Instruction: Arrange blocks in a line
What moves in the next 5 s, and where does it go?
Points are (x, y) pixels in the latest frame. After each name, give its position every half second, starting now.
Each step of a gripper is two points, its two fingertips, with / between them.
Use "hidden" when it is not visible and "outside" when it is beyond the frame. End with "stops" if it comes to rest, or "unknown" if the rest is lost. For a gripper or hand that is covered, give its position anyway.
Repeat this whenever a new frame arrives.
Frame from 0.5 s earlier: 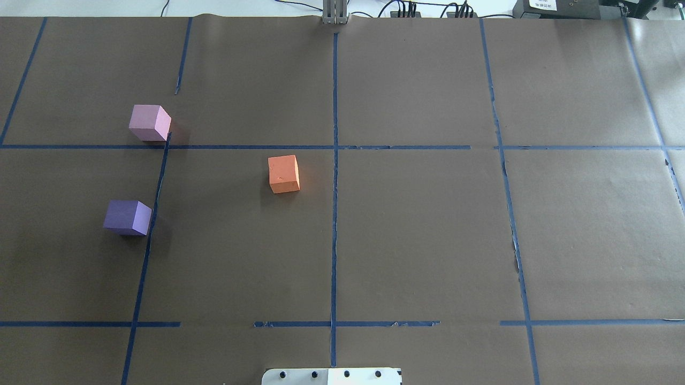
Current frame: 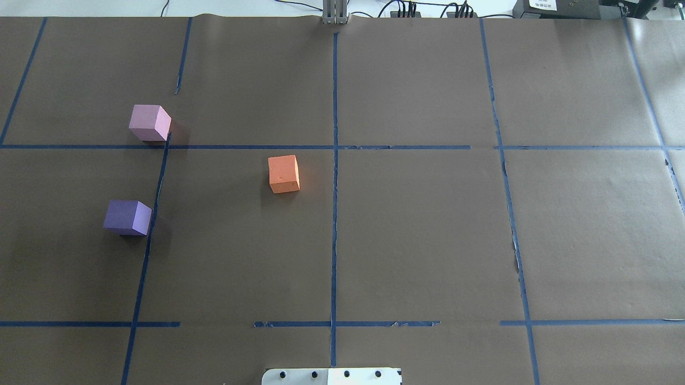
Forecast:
orange block: (284, 173) (284, 173) (284, 173) (284, 173) (284, 173) (284, 173) (284, 173) (283, 174) (248, 162) (169, 141) (149, 152)
robot's left gripper: outside outside (30, 95)/(70, 99) (160, 128)/(201, 126) (233, 143)/(274, 135) (260, 161)/(299, 152) (262, 173)/(299, 166) (269, 177)/(296, 172) (232, 159)/(254, 157) (152, 139)/(174, 140) (130, 149)/(151, 152)

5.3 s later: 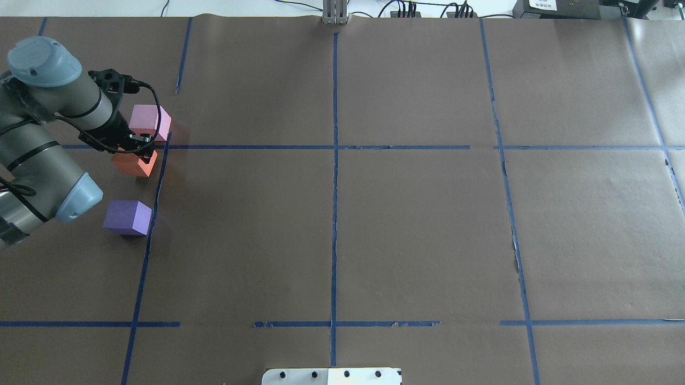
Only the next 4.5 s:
robot's left gripper: (125, 157)/(147, 160) (121, 160)/(156, 164) (100, 137)/(140, 141) outside/(17, 105) outside outside stops

